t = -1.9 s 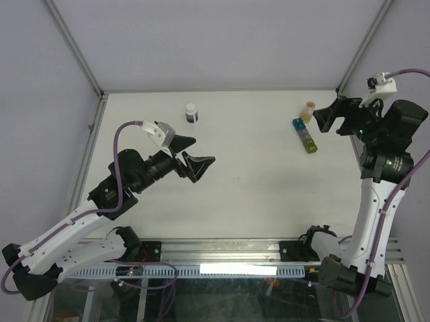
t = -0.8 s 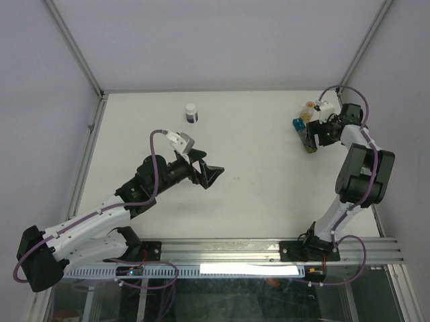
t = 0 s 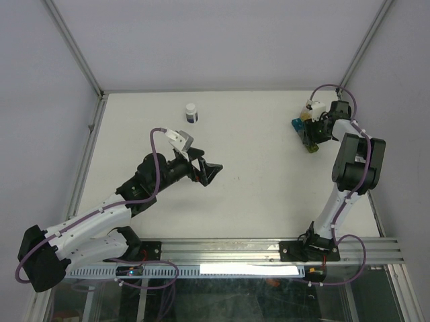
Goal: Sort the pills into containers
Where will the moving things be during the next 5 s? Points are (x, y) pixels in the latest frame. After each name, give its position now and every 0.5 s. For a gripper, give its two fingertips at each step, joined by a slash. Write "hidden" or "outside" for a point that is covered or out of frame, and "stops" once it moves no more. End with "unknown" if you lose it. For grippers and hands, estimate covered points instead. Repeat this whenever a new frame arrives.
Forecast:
multicolored pill organizer: (305, 135) (294, 145) (253, 183) (241, 198) (238, 201) stops
robot's left gripper: (204, 152)/(222, 165) (207, 158)/(223, 175) (218, 184)/(224, 211) (222, 194)/(226, 219) (226, 192)/(232, 216) (231, 194)/(236, 213) (233, 197)/(237, 210) stops
robot's right gripper: (304, 142)/(313, 139) (296, 151)/(303, 147) (258, 190)/(258, 182) (249, 202)/(247, 193) (253, 205)/(249, 188) (251, 207)/(248, 191) (249, 203)/(246, 192) (249, 203)/(247, 194) (249, 202)/(247, 193) (249, 202)/(248, 194) (249, 209)/(246, 196)

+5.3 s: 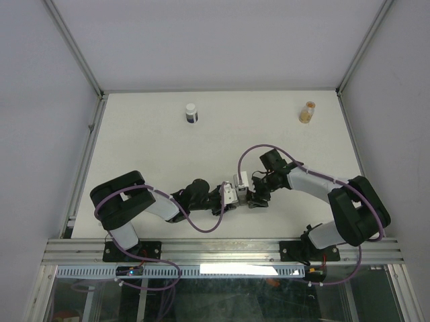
robot's left gripper: (234, 198)/(236, 207) (233, 197)/(236, 209) (232, 192)/(237, 207) (234, 197)/(237, 209) (234, 198)/(236, 207) (233, 199)/(235, 207) (231, 198)/(233, 207) (231, 199)/(232, 208) (231, 198)/(233, 208) (231, 191)/(236, 211) (217, 178)/(228, 198)

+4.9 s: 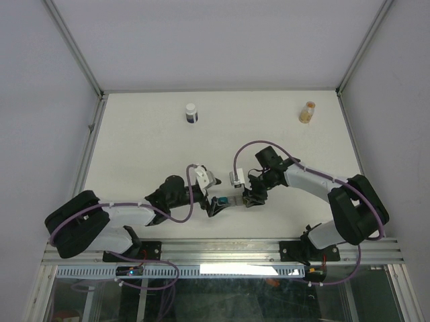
multicolored pill organizer: (236, 201) (239, 187) (238, 186) (235, 186) (234, 184) (234, 183) (234, 183) (235, 184) (234, 185) stops
robot's left gripper: (221, 181)/(230, 203) (200, 177)/(210, 175) (216, 187)/(221, 178) (228, 187)/(231, 181) (229, 186)/(230, 183) (230, 186)/(231, 183) (231, 184)/(232, 182) (229, 186)/(231, 185) stops
robot's right gripper: (246, 205)/(244, 196) (250, 192)/(249, 182) (249, 190)/(248, 180) (244, 191)/(243, 181) (244, 188)/(243, 178) (244, 190)/(244, 177) (245, 188)/(245, 178) (245, 192)/(245, 183) (247, 188)/(249, 174) (243, 195)/(244, 175) (245, 189)/(247, 171)

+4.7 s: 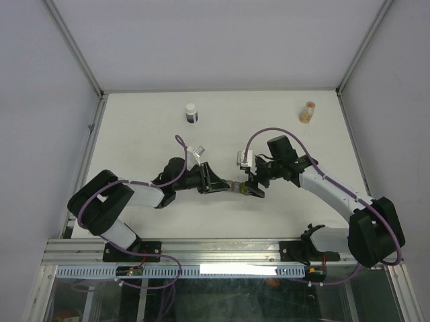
multicolored pill organizer: (233, 187) (233, 188) (233, 189) (229, 183) (226, 179) (222, 180) stops
clear bottle of yellow pills: (307, 112) (307, 112) (307, 112) (307, 112) (307, 112) (307, 112) (307, 112) (307, 112) (307, 112) (305, 117) (277, 152)
robot's left gripper: (227, 188)/(229, 186) (227, 188)/(229, 186) (227, 190)/(229, 189) (225, 185)/(227, 184) (220, 180)/(223, 178) (208, 178)/(220, 172) (185, 175)/(203, 170) (180, 161)/(197, 162) (176, 163)/(192, 166) (176, 164)/(192, 166) (191, 168)/(203, 177)
robot's right gripper: (244, 193)/(245, 173) (248, 183)/(252, 165) (247, 179)/(252, 166) (250, 175)/(257, 157) (250, 184)/(254, 166) (251, 184)/(255, 166) (260, 176)/(268, 160) (292, 122)/(312, 112) (301, 99)/(321, 96) (301, 113)/(312, 111) (281, 143)/(289, 137)

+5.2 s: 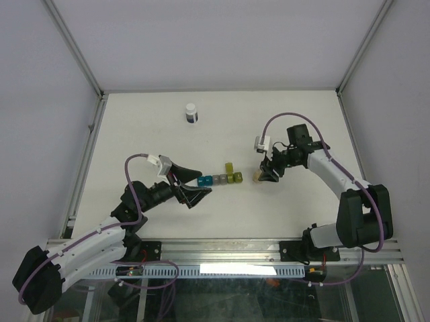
clear bottle of yellow pills: (260, 174) (252, 189) (250, 191) (250, 191) (250, 191) (250, 191) (250, 191) (249, 190) (246, 183) stops
robot's left gripper: (201, 173)/(211, 188) (205, 174)/(215, 191) (211, 178)/(219, 199) (224, 180)/(233, 204) (244, 171)/(250, 195) (224, 184)/(232, 207) (221, 184)/(230, 207) (222, 182)/(232, 203) (235, 175)/(246, 197) (240, 172)/(252, 191) (244, 177)/(251, 188)
robot's right gripper: (259, 177)/(261, 167) (251, 193)/(250, 183) (252, 197)/(250, 176) (259, 188)/(261, 167) (269, 175)/(278, 158) (252, 197)/(250, 175) (249, 192)/(248, 179) (251, 188)/(251, 180) (251, 178)/(251, 171) stops

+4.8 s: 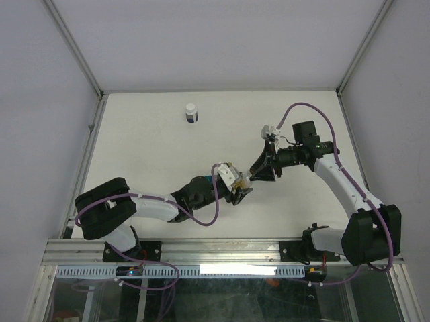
clear bottle of yellow pills: (245, 180) (246, 184) (244, 189) (242, 186) (241, 184) (241, 185) (241, 185) (243, 190) stops
robot's left gripper: (243, 174)/(252, 187) (245, 180)/(250, 192) (241, 188)/(244, 200) (239, 185)/(243, 197) (238, 186)/(242, 197) (239, 187)/(243, 198) (239, 187)/(243, 198) (240, 190)/(244, 201) (245, 198)/(245, 208) (243, 194)/(245, 205) (243, 192)/(246, 203)
robot's right gripper: (250, 177)/(250, 170) (251, 183)/(251, 175) (250, 191)/(248, 181) (252, 189)/(251, 169) (245, 192)/(246, 180) (244, 189)/(245, 182) (244, 189)/(245, 181) (246, 191)/(247, 185) (252, 197)/(248, 187) (249, 196)/(246, 176) (246, 192)/(247, 180)

